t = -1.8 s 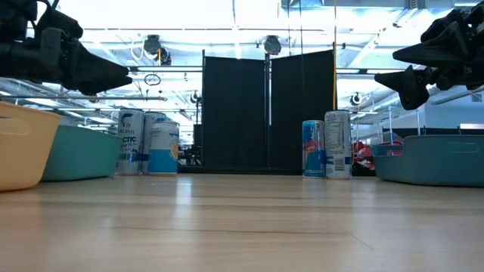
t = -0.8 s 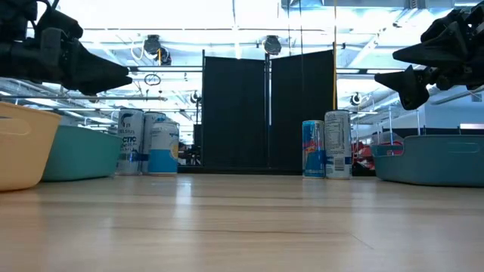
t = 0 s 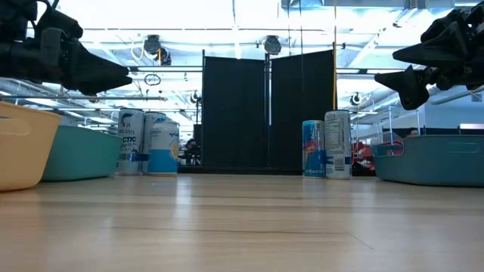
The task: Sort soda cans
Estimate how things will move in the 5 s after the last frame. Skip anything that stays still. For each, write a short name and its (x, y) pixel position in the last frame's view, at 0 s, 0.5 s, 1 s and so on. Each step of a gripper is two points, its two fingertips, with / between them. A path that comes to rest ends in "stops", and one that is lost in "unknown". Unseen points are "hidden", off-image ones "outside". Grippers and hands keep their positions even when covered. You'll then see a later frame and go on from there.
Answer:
robot's right gripper: (391, 58)/(374, 79) (390, 58)/(374, 79) (390, 58)/(374, 79) (390, 58)/(374, 79) (390, 58)/(374, 79) (389, 54)/(374, 79) (373, 60)/(369, 82) (369, 71)/(373, 91) (368, 46)/(372, 62) (360, 29)/(365, 42) (330, 20)/(337, 35)

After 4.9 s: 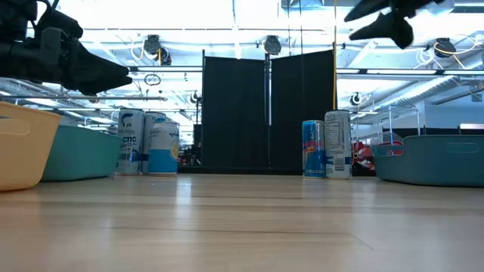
blue plastic basket: (437, 160) (437, 160) (437, 160) (437, 160) (435, 152) (395, 139) (333, 144) (312, 151) (315, 155) stops
robot's right gripper: (340, 22)/(345, 37) (327, 33)/(338, 44) (387, 111)/(408, 112) (398, 166)/(416, 168) (402, 157)/(403, 157) (352, 127)/(352, 127) (262, 152)/(262, 152) (270, 153)/(273, 153) (258, 138)/(273, 141) (260, 61)/(275, 69) (261, 55)/(275, 64)

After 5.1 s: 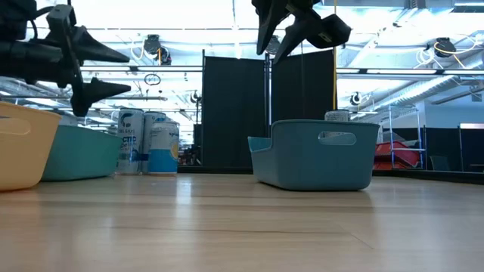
yellow plastic basket: (9, 146) (9, 146) (9, 146) (9, 146) (9, 146) (9, 146) (9, 146) (9, 146) (16, 143) (27, 142) (25, 145)
robot's left gripper: (131, 88)/(129, 60) (128, 63)/(128, 37) (118, 66)/(126, 50) (98, 85)/(117, 71) (78, 92)/(102, 80) (33, 63)/(66, 55) outside outside outside outside outside
robot's right gripper: (261, 55)/(275, 64) (261, 55)/(274, 64) (260, 58)/(272, 66) (307, 59)/(316, 63) (382, 51)/(387, 56) (469, 75)/(471, 86) (477, 75)/(477, 86) (477, 70)/(476, 83) (473, 62)/(473, 76) (454, 64)/(459, 78) (434, 58)/(440, 73)

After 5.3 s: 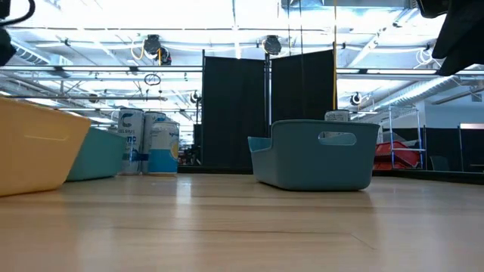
blue plastic basket: (315, 155) (315, 155) (315, 155) (315, 155) (315, 155) (315, 155) (315, 155) (315, 155) (315, 155) (315, 155) (286, 154)
yellow plastic basket: (21, 145) (34, 76) (95, 39) (155, 2) (155, 64) (156, 127) (155, 151) stops
robot's left gripper: outside outside (47, 21)/(47, 21) (137, 12)/(137, 12) (180, 70)/(180, 70) (183, 133)/(183, 133) (186, 140)/(185, 139) (191, 97)/(191, 96) (148, 57)/(151, 55) (105, 83)/(109, 82) (99, 105)/(103, 104)
robot's right gripper: (434, 58)/(440, 73) (435, 59)/(440, 73) (434, 58)/(441, 73) (430, 56)/(439, 71) (416, 54)/(427, 69) (405, 52)/(416, 67) (405, 52)/(416, 67) (398, 63)/(409, 76) (377, 106)/(383, 109) (364, 143)/(364, 143) (324, 155)/(324, 155)

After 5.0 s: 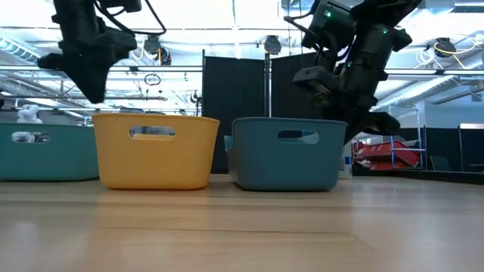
blue plastic basket: (286, 154) (270, 154) stops
green plastic basket: (57, 153) (57, 153) (57, 153) (57, 153) (57, 153) (57, 153) (57, 153) (53, 150) (53, 125) (76, 73) (106, 54)
robot's left gripper: (99, 105)/(103, 104) (103, 118)/(108, 117) (105, 117)/(110, 117) (114, 129)/(120, 129) (115, 112)/(120, 111) (110, 111)/(117, 110) (106, 122)/(122, 122) (98, 145)/(109, 147) (85, 122)/(85, 122) (117, 49)/(117, 49) (150, 35)/(150, 35)
robot's right gripper: (324, 155)/(324, 155) (319, 146)/(319, 146) (334, 147)/(334, 147) (363, 111)/(363, 111) (370, 97)/(370, 97) (368, 97)/(368, 97) (377, 93)/(377, 93) (381, 92)/(381, 92) (384, 91)/(384, 91) (384, 92)/(384, 92) (395, 63)/(395, 63)

